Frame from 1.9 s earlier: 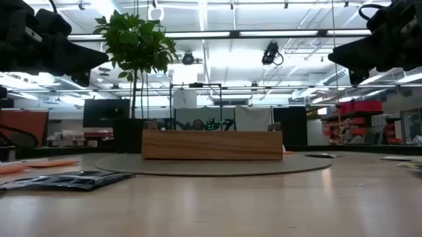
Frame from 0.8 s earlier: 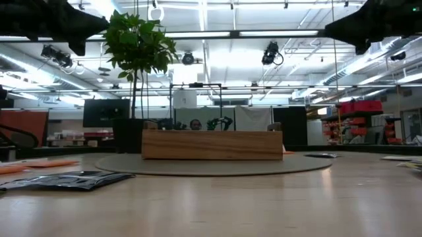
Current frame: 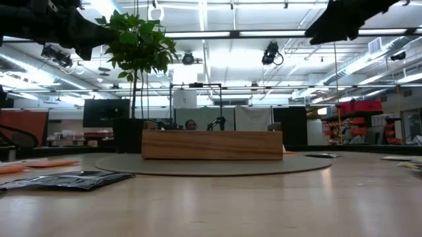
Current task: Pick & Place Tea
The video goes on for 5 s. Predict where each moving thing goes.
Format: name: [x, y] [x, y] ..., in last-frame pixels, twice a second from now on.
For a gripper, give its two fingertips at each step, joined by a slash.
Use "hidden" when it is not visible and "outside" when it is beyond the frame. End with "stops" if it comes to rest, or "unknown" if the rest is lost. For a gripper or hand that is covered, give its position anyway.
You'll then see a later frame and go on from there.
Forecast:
robot's right gripper: [302, 39]/[308, 46] [287, 65]/[292, 67] [278, 95]/[283, 96] [265, 115]/[268, 115] [266, 134]/[268, 133] [264, 140]/[265, 140] [264, 140]/[264, 141] [267, 143]/[267, 144] [268, 143]/[268, 145] [271, 145]/[270, 145] [274, 145]/[271, 146]

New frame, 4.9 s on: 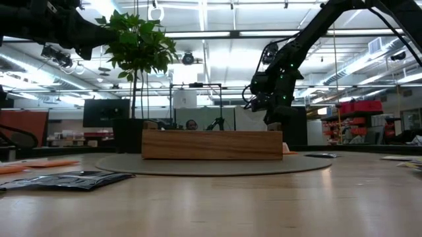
orange and white Tazo tea packet: [282, 149] [283, 148] [281, 144] [248, 96] [215, 39] hidden hidden hidden hidden hidden hidden
robot's left gripper: [117, 39]/[116, 37] [117, 39]/[116, 37] [117, 39]/[116, 37] [117, 39]/[116, 37] [115, 33]/[114, 32] [113, 23]/[112, 21] [118, 9]/[116, 6] [155, 25]/[152, 15] [170, 11]/outside outside outside
robot's right gripper: [274, 145]/[271, 146] [274, 146]/[273, 146] [273, 143]/[273, 143] [241, 95]/[241, 95] [216, 25]/[216, 25] outside outside outside outside outside outside

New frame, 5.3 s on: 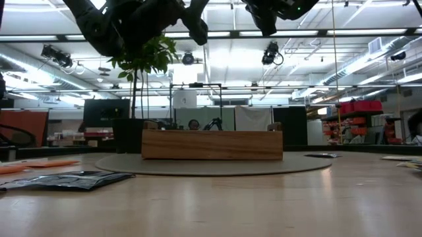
orange and white Tazo tea packet: hidden hidden hidden hidden [207, 1] hidden hidden hidden [222, 30] [206, 70] [193, 104]
robot's left gripper: outside outside outside [221, 1]/outside outside outside outside outside [216, 45]/[216, 45] [197, 81]/[197, 81] [183, 115]/[183, 115]
robot's right gripper: outside outside outside outside outside outside outside outside [243, 12]/[237, 16] [234, 57]/[233, 57] [232, 75]/[232, 75]

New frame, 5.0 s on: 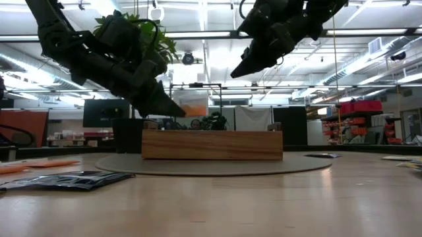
orange and white Tazo tea packet: [193, 104] [189, 111] [185, 108] [181, 105] [181, 103] [181, 102] [180, 101] stops
robot's left gripper: [183, 115]/[183, 115] [175, 125]/[175, 125] [172, 113]/[172, 113] [168, 114]/[168, 114] [168, 112]/[168, 112] [168, 111]/[168, 111] [168, 111]/[168, 111] [168, 111]/[168, 111] [162, 114]/[162, 114] [158, 102]/[159, 102] [163, 86]/[165, 83]
robot's right gripper: [232, 75]/[232, 75] [231, 73]/[231, 73] [231, 73]/[231, 73] [220, 66]/[219, 69] [202, 68]/[200, 82] [190, 78]/[187, 95] [187, 82]/[185, 90] [182, 90]/[182, 90] stops

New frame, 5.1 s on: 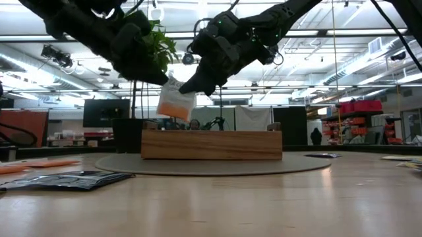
orange and white Tazo tea packet: [177, 99] [178, 101] [176, 98] [173, 95] [174, 96] [175, 99] [174, 101] [173, 103] [177, 106] [180, 108] [177, 111]
robot's left gripper: [165, 84]/[167, 81] [163, 76]/[164, 71] [165, 83]/[166, 77] [171, 83]/[172, 77] [174, 84]/[174, 82] [174, 82]/[174, 82] [170, 89]/[170, 89] [168, 90]/[168, 90] [174, 101]/[174, 101] stops
robot's right gripper: [181, 90]/[181, 90] [183, 93]/[183, 93] [181, 89]/[181, 89] [179, 86]/[179, 86] [181, 86]/[181, 86] [182, 82]/[181, 85] [185, 79]/[181, 90] [189, 63]/[184, 75] [191, 62]/[185, 74] [192, 64]/[187, 76] [193, 65]/[187, 77]

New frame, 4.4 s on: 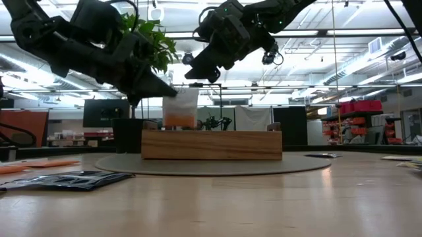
orange and white Tazo tea packet: [180, 108] [178, 110] [176, 112] [173, 112] [172, 117] [174, 129] [175, 131] [174, 133] [174, 135] stops
robot's left gripper: [174, 95]/[174, 95] [171, 103]/[171, 103] [170, 94]/[170, 94] [167, 95]/[167, 95] [168, 104]/[168, 104] [172, 116]/[172, 116] [172, 118]/[172, 118] [172, 119]/[172, 118] [169, 119]/[173, 117] [167, 116]/[174, 115] [166, 111]/[174, 111]
robot's right gripper: [192, 64]/[186, 76] [193, 65]/[187, 77] [194, 66]/[188, 78] [193, 64]/[187, 77] [193, 64]/[186, 76] [192, 64]/[186, 76] [195, 87]/[193, 93] [197, 89]/[195, 95] [197, 88]/[194, 94] [196, 87]/[194, 93] [208, 96]/[204, 102]

